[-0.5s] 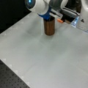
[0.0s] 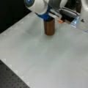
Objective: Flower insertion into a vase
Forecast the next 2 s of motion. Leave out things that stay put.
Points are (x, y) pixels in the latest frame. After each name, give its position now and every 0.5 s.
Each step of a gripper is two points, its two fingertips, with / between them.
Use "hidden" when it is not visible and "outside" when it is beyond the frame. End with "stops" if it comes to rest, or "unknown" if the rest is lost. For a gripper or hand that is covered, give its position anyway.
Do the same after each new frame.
gripper: (49, 12)/(54, 15) (43, 10)/(53, 15) (40, 14)/(51, 19) (41, 24)/(53, 29) (42, 27)/(55, 33)

